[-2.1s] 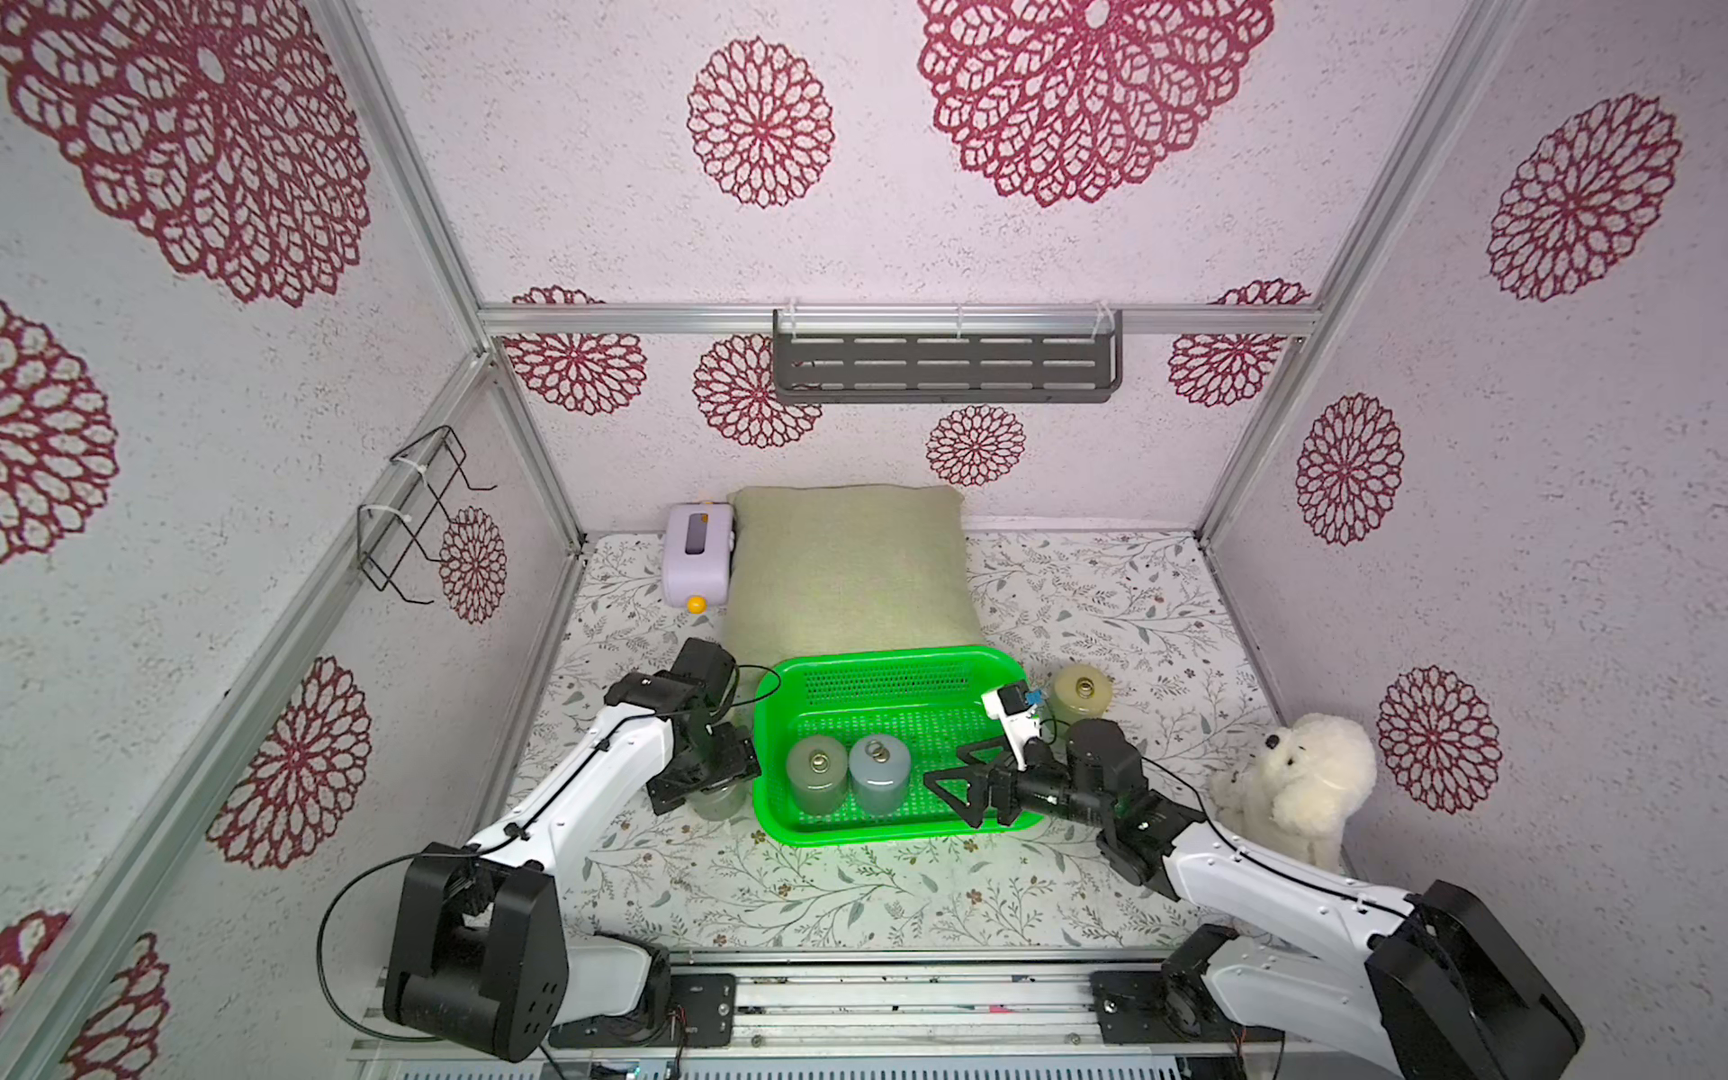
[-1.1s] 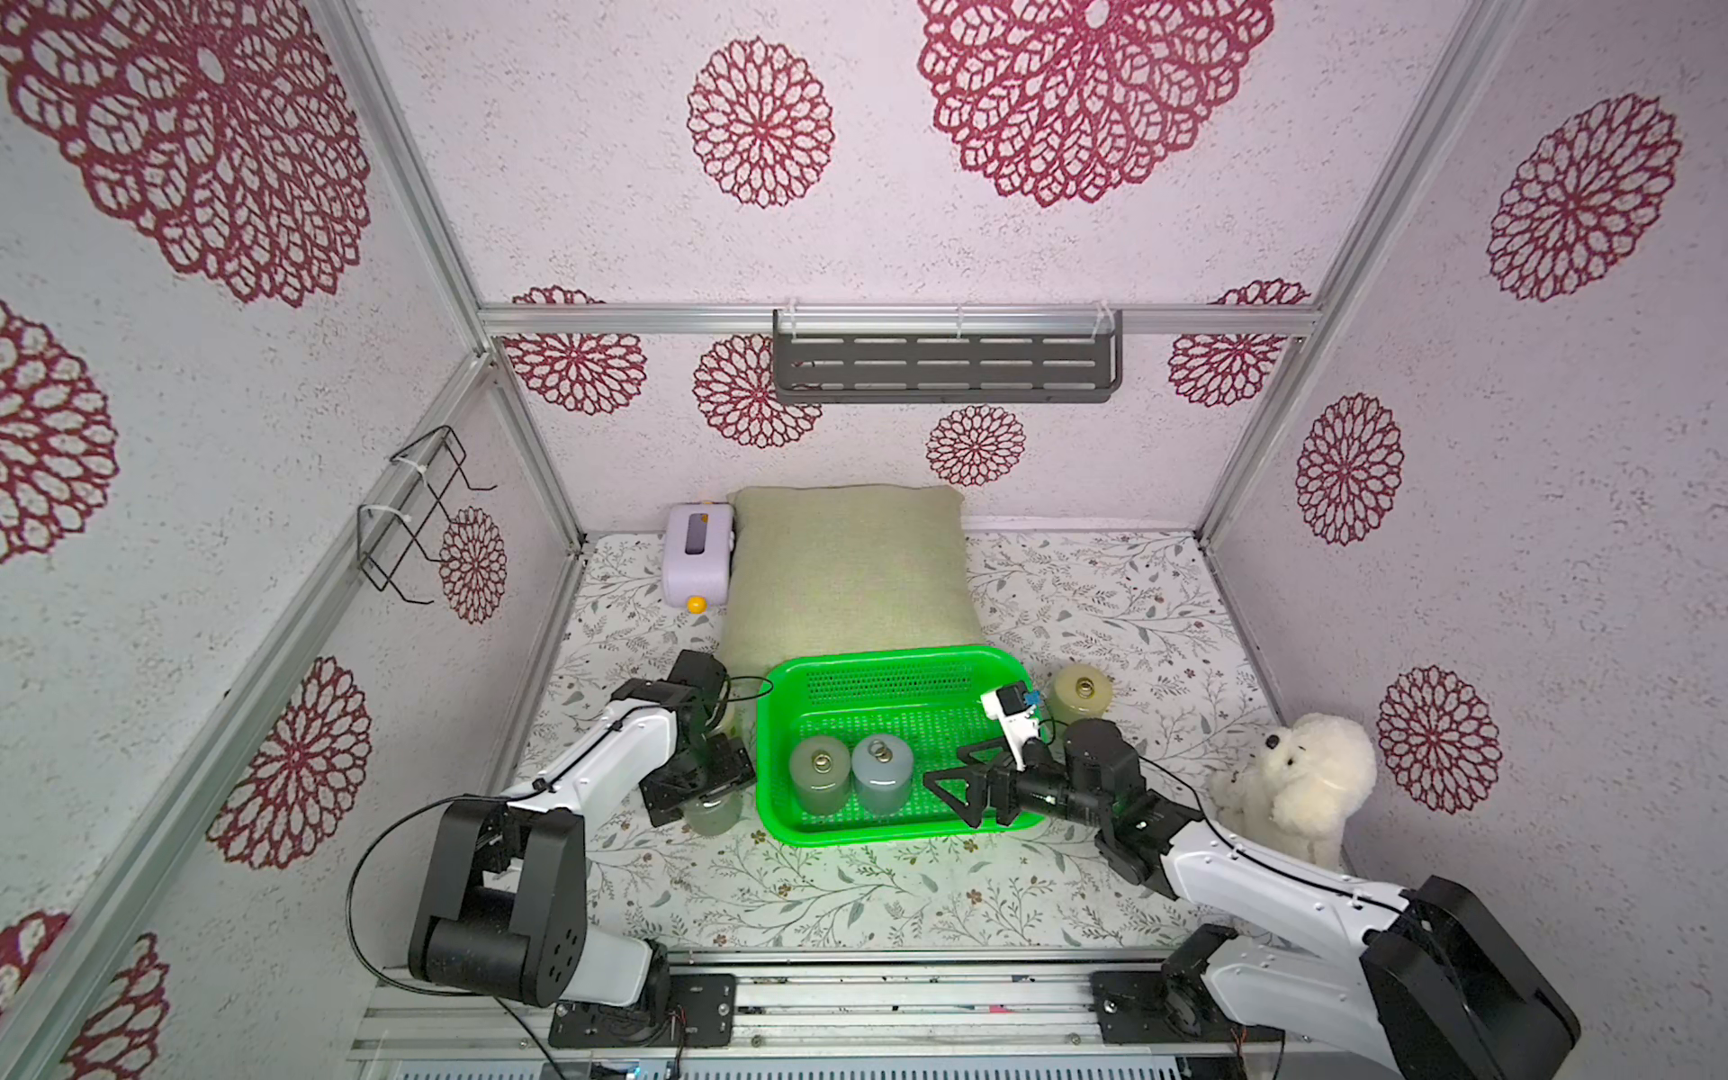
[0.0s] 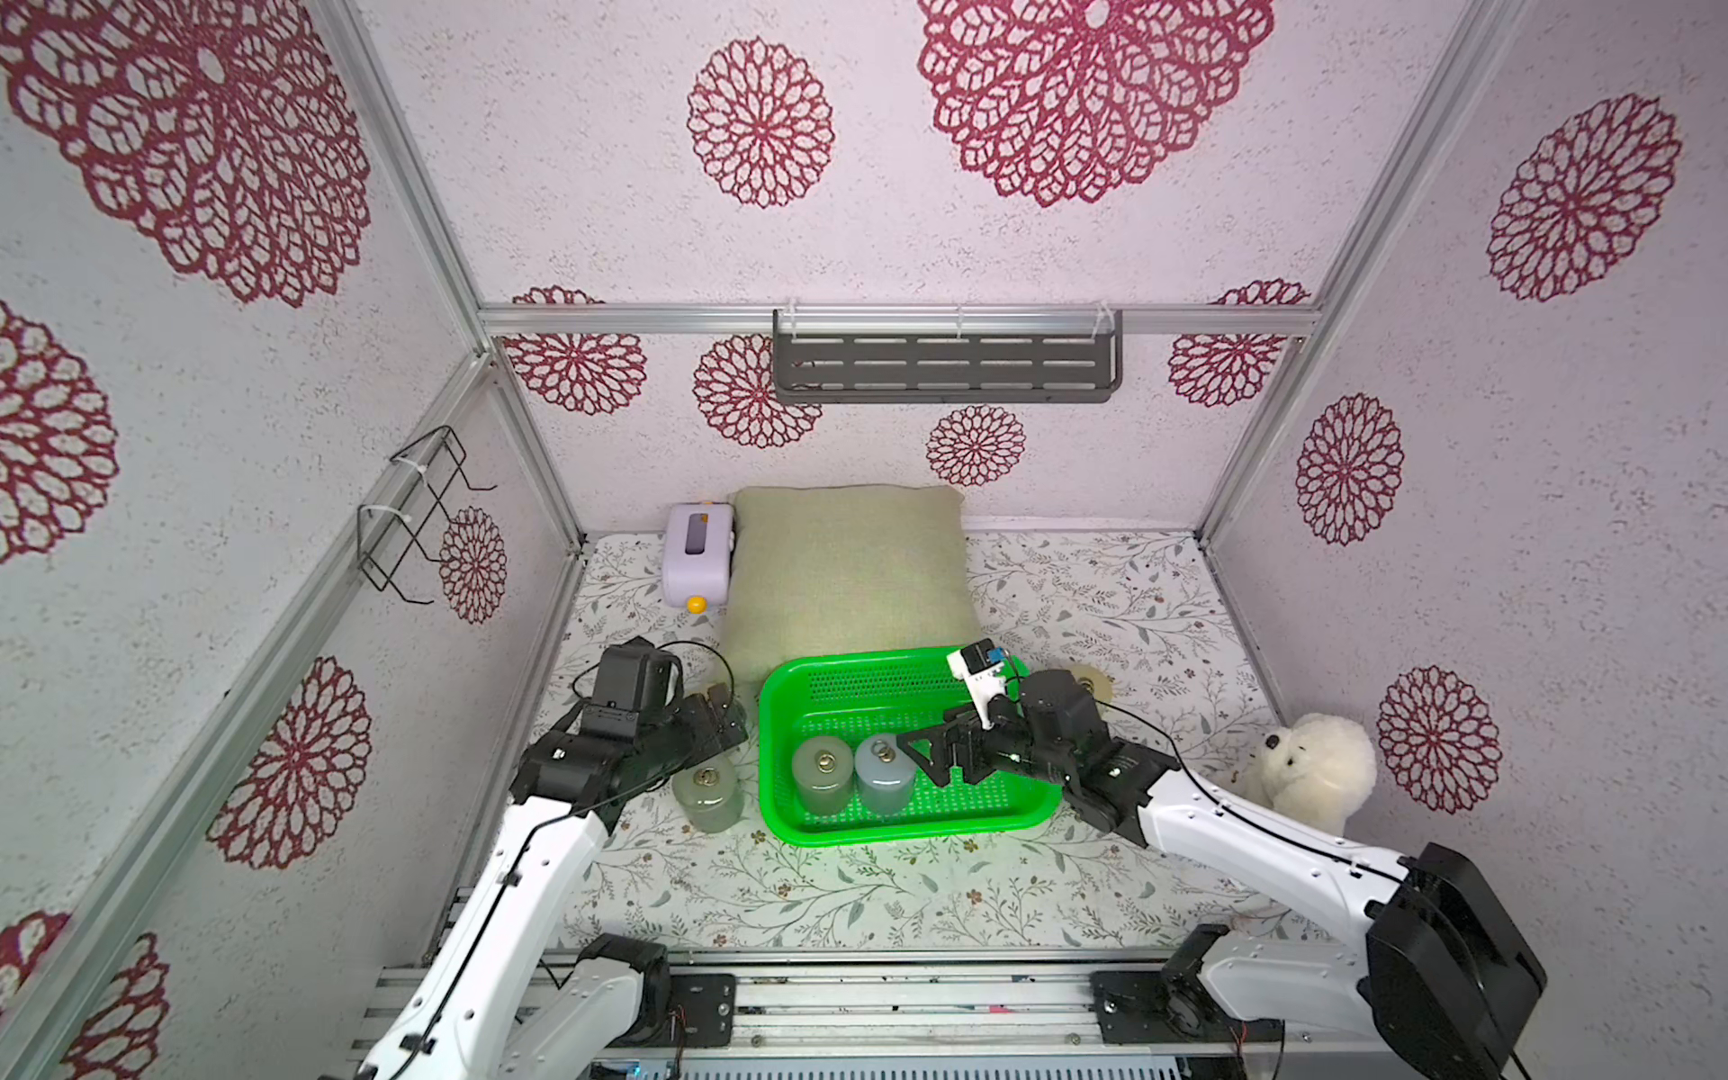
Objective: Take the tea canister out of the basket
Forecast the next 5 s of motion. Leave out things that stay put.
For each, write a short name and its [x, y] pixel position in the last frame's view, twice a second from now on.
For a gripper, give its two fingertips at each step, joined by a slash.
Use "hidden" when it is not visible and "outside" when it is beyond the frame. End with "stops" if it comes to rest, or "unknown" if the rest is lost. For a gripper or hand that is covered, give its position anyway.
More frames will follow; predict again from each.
blue-grey tea canister: [886, 772] [886, 772] [886, 772] [886, 772] [886, 772] [891, 772] [923, 726] [1021, 656] [1077, 626] [1067, 613] [1054, 633]
robot's left gripper: [680, 746]/[745, 714] [749, 746]/[804, 727] [741, 754]/[797, 737] [737, 752]/[793, 735] [737, 752]/[794, 735] [742, 753]/[797, 737] [775, 749]/[827, 736] [831, 722]/[889, 719] stops
robot's right gripper: [898, 741]/[943, 717] [868, 751]/[923, 719] [859, 778]/[914, 740] [864, 803]/[916, 764] [863, 793]/[907, 760] [872, 792]/[918, 758] [900, 740]/[951, 712] [987, 657]/[1045, 646] [1054, 623]/[1113, 626] [1046, 609]/[1100, 614] [1035, 638]/[1086, 642]

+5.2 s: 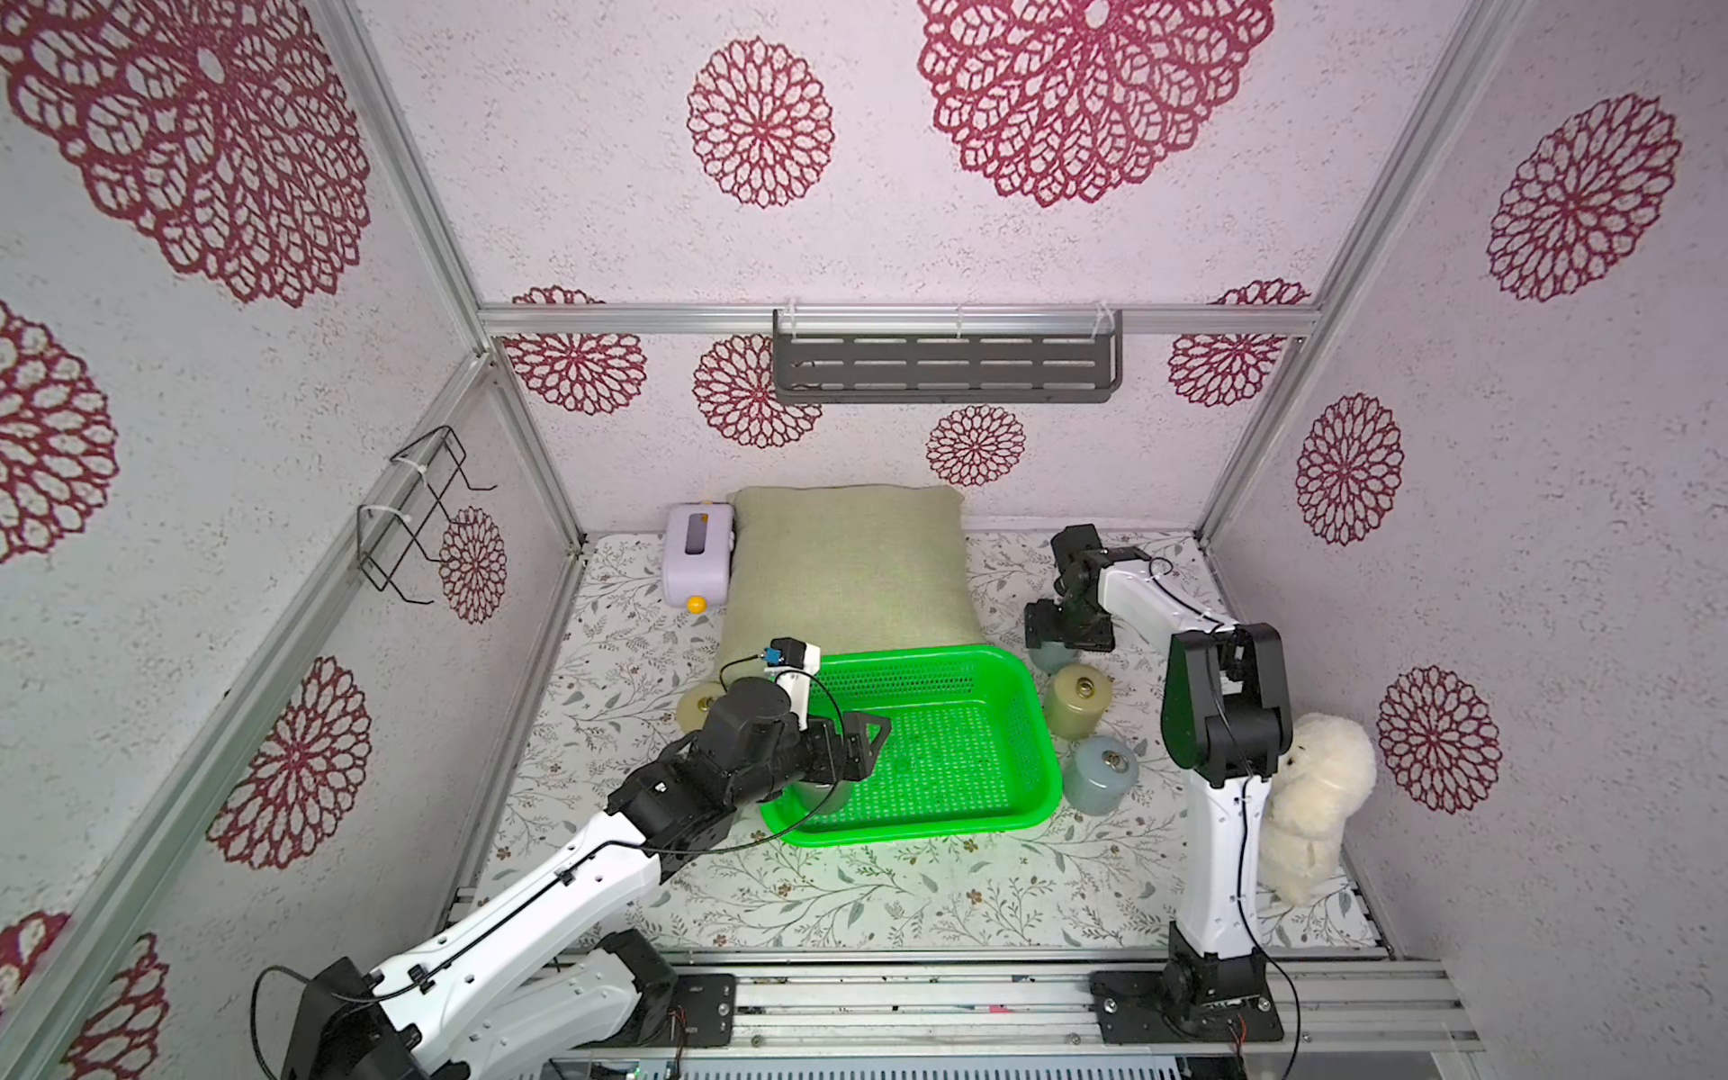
grey-green tea canister: [821, 775] [821, 775] [821, 775] [821, 775] [821, 775] [821, 775] [821, 775] [821, 775] [818, 776] [813, 776] [799, 746]
robot's left gripper: [830, 724]/[890, 726] [830, 724]/[890, 726] [820, 723]/[882, 725] [804, 709]/[873, 706] [791, 712]/[863, 709] [781, 742]/[854, 743] [786, 761]/[858, 763] [783, 773]/[853, 774] [782, 780]/[851, 779] [785, 783]/[845, 782] [777, 755]/[839, 753]
robot's right gripper: [1034, 642]/[1085, 645] [1029, 639]/[1083, 643] [1034, 611]/[1096, 620] [1012, 608]/[1074, 618] [969, 705]/[1017, 696] [965, 722]/[1004, 702] [954, 736]/[987, 713] [947, 745]/[978, 720] [943, 748]/[974, 724] stops

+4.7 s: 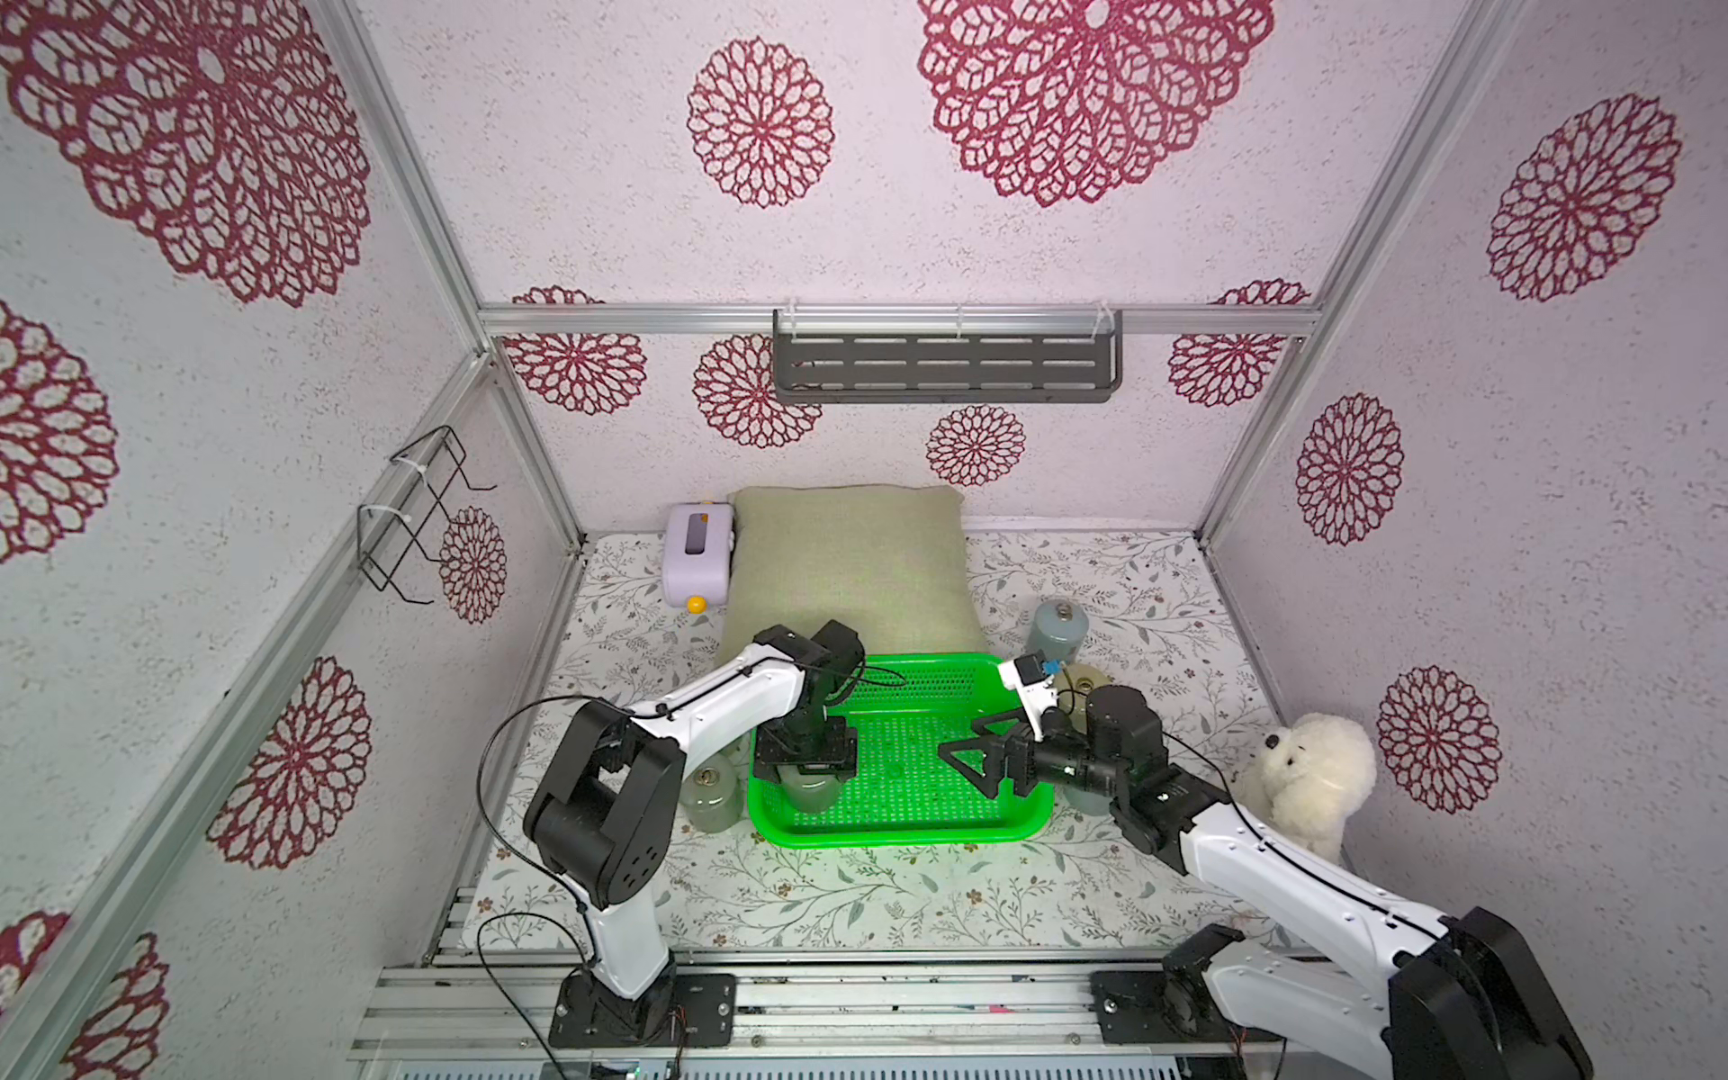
grey-green tea canister: [810, 775] [788, 721] [694, 713] [638, 742] [627, 756] [629, 756] [629, 756] [629, 756] [629, 756] hidden hidden
robot's left gripper: [782, 781]/[842, 779] [758, 730]/[823, 726] [655, 725]/[723, 705] [602, 763]/[664, 730] [601, 780]/[655, 741] [606, 781]/[656, 742] [604, 784]/[659, 740] [596, 775]/[653, 729] [615, 721]/[681, 680] [646, 693]/[713, 659] [599, 679]/[667, 646]
robot's right gripper: [939, 751]/[971, 726] [926, 765]/[956, 738] [897, 791]/[928, 757] [877, 812]/[907, 772] [873, 818]/[903, 777] [871, 819]/[902, 778] [870, 821]/[901, 781] [870, 818]/[902, 779] [882, 756]/[929, 725] [992, 662]/[1058, 659] [1090, 675]/[1164, 686]

